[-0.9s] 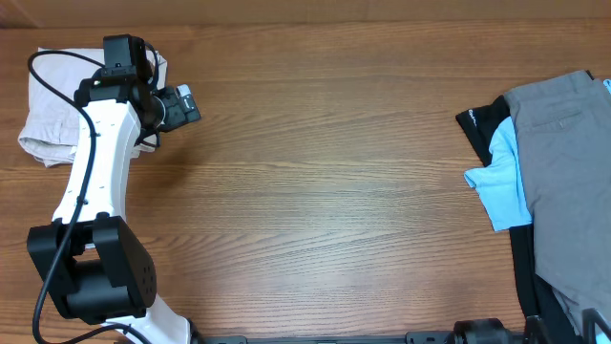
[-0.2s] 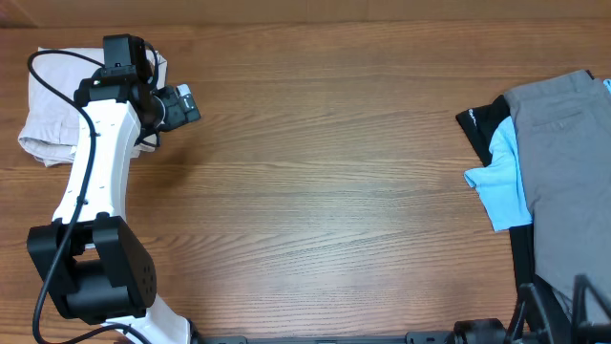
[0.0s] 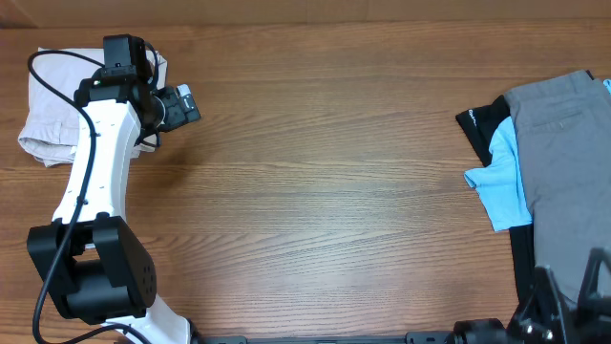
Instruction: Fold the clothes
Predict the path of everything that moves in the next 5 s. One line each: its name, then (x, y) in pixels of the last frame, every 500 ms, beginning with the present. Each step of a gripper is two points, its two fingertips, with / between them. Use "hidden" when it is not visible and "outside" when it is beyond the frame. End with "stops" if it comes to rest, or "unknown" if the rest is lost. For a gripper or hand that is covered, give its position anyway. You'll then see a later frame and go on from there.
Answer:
robot's left gripper: (148, 132)/(191, 112) (148, 132)/(191, 112) (148, 132)/(191, 112) (148, 132)/(191, 112) (148, 132)/(191, 112) (148, 132)/(191, 112) (140, 124)/(185, 103) (72, 140)/(144, 125) (50, 235)/(128, 234) (131, 237)/(187, 227) (155, 199)/(203, 193)
robot's right gripper: (543, 261)/(599, 244) (491, 195)/(541, 181) (454, 186)/(497, 181) (435, 193)/(480, 193) stops

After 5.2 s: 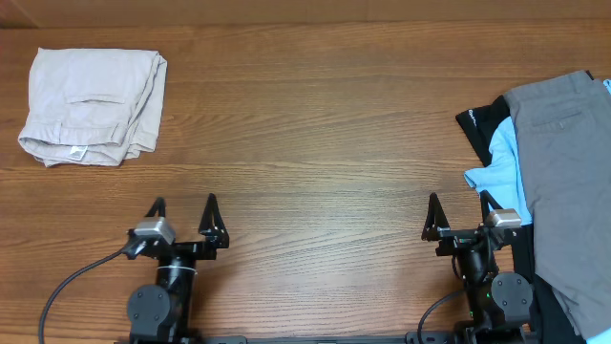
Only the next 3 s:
robot's left gripper: (162, 198)/(209, 193) (172, 203)/(220, 201) stops

